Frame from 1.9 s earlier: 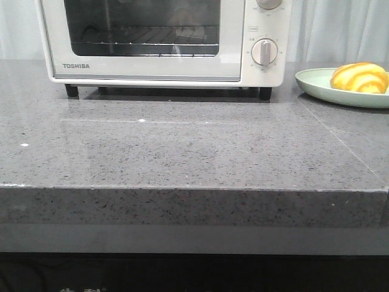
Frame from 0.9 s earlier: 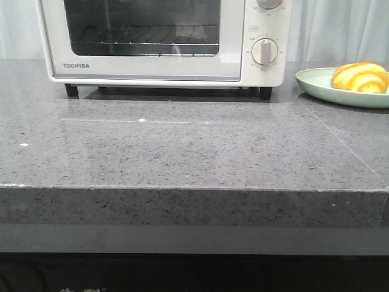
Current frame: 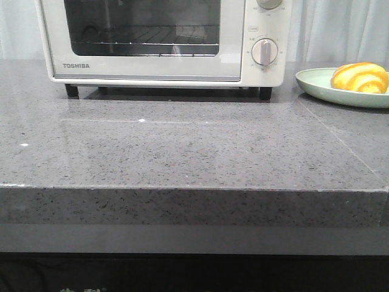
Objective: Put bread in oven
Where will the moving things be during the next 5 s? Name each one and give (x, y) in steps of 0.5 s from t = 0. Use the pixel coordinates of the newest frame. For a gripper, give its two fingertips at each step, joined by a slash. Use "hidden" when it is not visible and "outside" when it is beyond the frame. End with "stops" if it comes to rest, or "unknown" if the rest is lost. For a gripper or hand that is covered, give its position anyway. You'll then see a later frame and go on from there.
white oven door with glass window: (141, 38) (141, 38) (141, 38) (141, 38) (139, 41) (132, 55) (128, 80) (129, 103) stops
robot's right gripper: outside outside outside outside outside outside outside outside (381, 40)/outside (351, 77)/outside (355, 94)/(381, 94)

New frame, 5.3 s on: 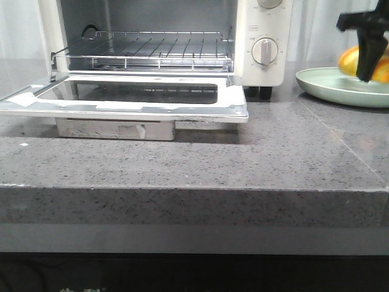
golden croissant: (367, 63) (365, 13) (300, 15) (209, 24) (167, 19) (167, 24) (173, 26) (176, 33) stops
robot's right gripper: (362, 76)/outside (388, 7)/outside (328, 33)/(363, 38) (162, 38)/(198, 43) (153, 24)/(182, 21) (158, 34)/(183, 27) (157, 36)/(195, 25) (140, 10)/(183, 0) outside outside outside

